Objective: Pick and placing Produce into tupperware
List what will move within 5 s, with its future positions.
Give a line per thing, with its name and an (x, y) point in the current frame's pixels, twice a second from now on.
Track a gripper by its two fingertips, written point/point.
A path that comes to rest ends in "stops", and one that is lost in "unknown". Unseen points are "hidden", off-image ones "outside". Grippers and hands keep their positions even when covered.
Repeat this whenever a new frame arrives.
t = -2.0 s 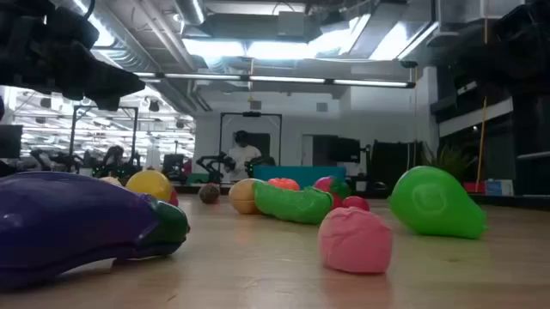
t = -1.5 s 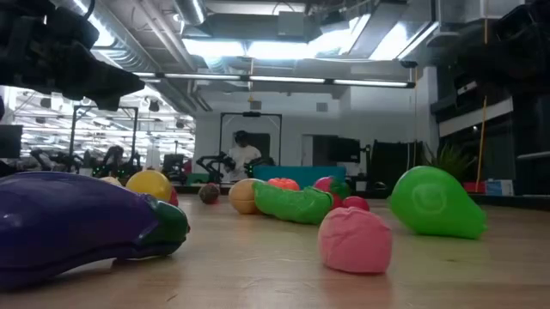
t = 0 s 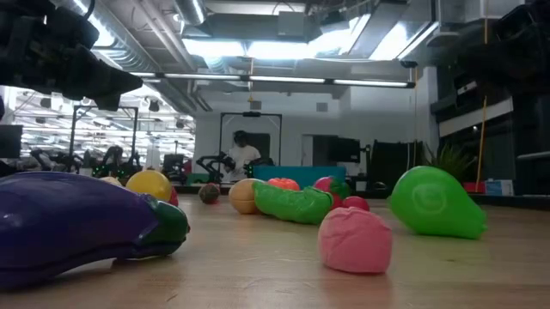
robot's left gripper: (141, 85)/(140, 85) (141, 86)/(140, 85) (142, 86)/(139, 84) (143, 87)/(138, 84) (147, 88)/(142, 84) (153, 77)/(151, 75) (163, 55)/(163, 54) (176, 41)/(176, 41) (178, 55)/(178, 55) (164, 63)/(164, 63) (147, 87)/(147, 87)
robot's right gripper: (467, 55)/(458, 61) (467, 55)/(458, 61) (467, 55)/(458, 61) (467, 55)/(458, 60) (467, 55)/(458, 60) (452, 65)/(446, 70) (441, 48)/(441, 48) (423, 36)/(423, 37) (409, 65)/(409, 65) (414, 57)/(414, 57) (428, 91)/(428, 91)

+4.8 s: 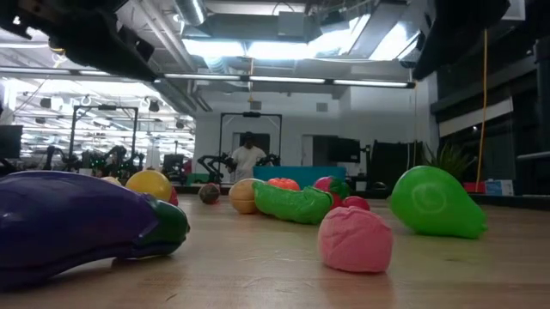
robot's left gripper: (153, 81)/(153, 81) (146, 87)/(146, 87) (149, 89)/(149, 89) (147, 92)/(147, 92) stops
robot's right gripper: (421, 81)/(421, 81) (447, 98)/(446, 99) (446, 107)/(446, 110) (444, 100)/(446, 117) (430, 71)/(442, 109) (442, 132)/(452, 153) (438, 177)/(451, 184) (425, 176)/(436, 181) (428, 194)/(428, 191) (431, 213)/(428, 203) (421, 239)/(421, 225)

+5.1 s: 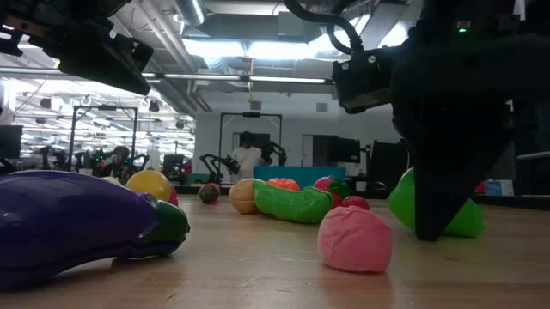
green toy pear: (434, 203) (430, 202) (408, 138) (374, 63) (361, 52) (339, 66) (248, 53) (203, 45) (227, 20) (275, 45) (322, 60)
robot's left gripper: (146, 93)/(146, 93) (146, 93)/(146, 93) (146, 93)/(146, 93) (146, 93)/(146, 93) (146, 93)/(146, 93) (144, 92)/(144, 92) (138, 91)/(138, 91) (130, 99)/(130, 99) (130, 100)/(130, 100) (131, 99)/(131, 99) (141, 99)/(141, 99)
robot's right gripper: (421, 239)/(421, 225) (417, 235)/(418, 224) (408, 174)/(411, 169) (352, 65)/(368, 67) (334, 51)/(358, 58) (308, 75)/(336, 86) (201, 34)/(233, 55) (159, 25)/(187, 47) (200, 6)/(220, 25) (258, 57)/(274, 66) (307, 52)/(316, 64)

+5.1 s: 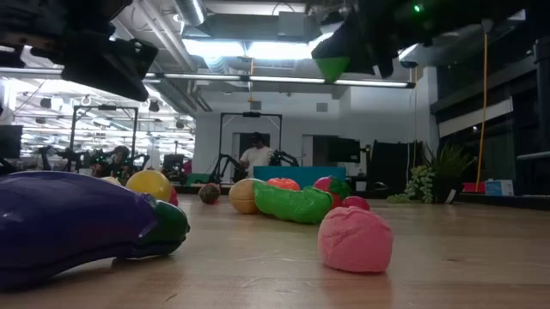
green toy pear: (332, 62) (333, 89) (336, 108) (327, 122) (323, 144) (322, 159) (323, 162) (324, 168) hidden hidden hidden
robot's left gripper: (146, 99)/(146, 99) (189, 92)/(189, 92) (198, 100)/(198, 100) (199, 103)/(199, 103) (197, 106)/(197, 106) stops
robot's right gripper: (313, 56)/(321, 67) (316, 88)/(319, 94) (321, 110)/(325, 114) (313, 126)/(316, 129) (312, 152)/(316, 154) (312, 164)/(315, 167) (316, 169)/(319, 173) (314, 175)/(317, 179) (315, 178)/(318, 181) (312, 183)/(315, 186) (317, 188)/(320, 192)

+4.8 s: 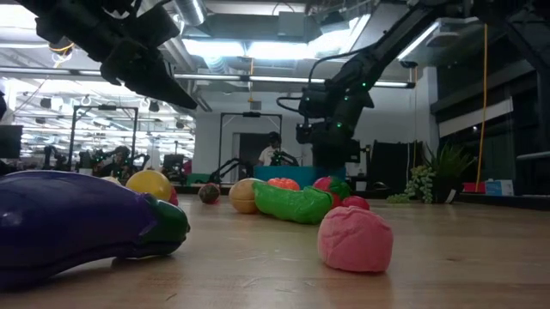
robot's left gripper: (195, 108)/(195, 108) (195, 108)/(195, 108) (195, 108)/(195, 108) (195, 107)/(195, 107) (195, 98)/(195, 98) (172, 74)/(172, 74) (159, 74)/(159, 74) (167, 80)/(167, 80) (173, 86)/(169, 82) (170, 104)/(170, 102) (172, 91)/(162, 90)
robot's right gripper: (314, 187)/(317, 190) (316, 188)/(320, 192) (306, 172)/(311, 177) (317, 113)/(320, 122) (345, 66)/(341, 81) (374, 43)/(359, 66) (377, 40)/(361, 66) (377, 41)/(361, 67) stops

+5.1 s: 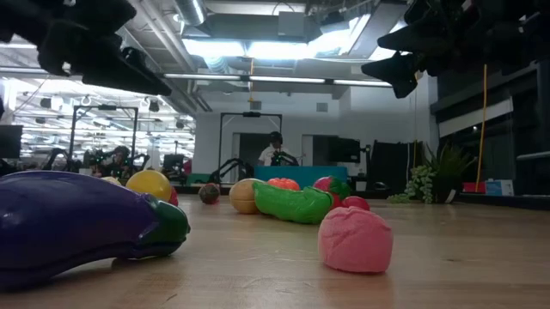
pale yellow toy corn: (96, 193) (96, 193) (96, 193) (96, 193) hidden hidden hidden hidden hidden (89, 105) (116, 65)
yellow toy lemon: (149, 188) (149, 188) (149, 188) (149, 188) (151, 188) (155, 189) (158, 189) (157, 189) (148, 188) (134, 187) (127, 186)
robot's left gripper: (169, 93)/(158, 93) (138, 107)/(112, 109) (97, 139)/(47, 146) (120, 166)/(77, 181) (121, 173)/(74, 185) (119, 197)/(70, 208) (125, 196)/(78, 207) (106, 213)/(61, 222) (96, 215)/(67, 219) (110, 148)/(89, 146) (143, 64)/(135, 59)
robot's right gripper: (378, 44)/(361, 70) (379, 50)/(363, 75) (379, 51)/(363, 75) (379, 51)/(363, 75) (379, 51)/(363, 75) (381, 54)/(364, 78) (382, 59)/(365, 83) stops

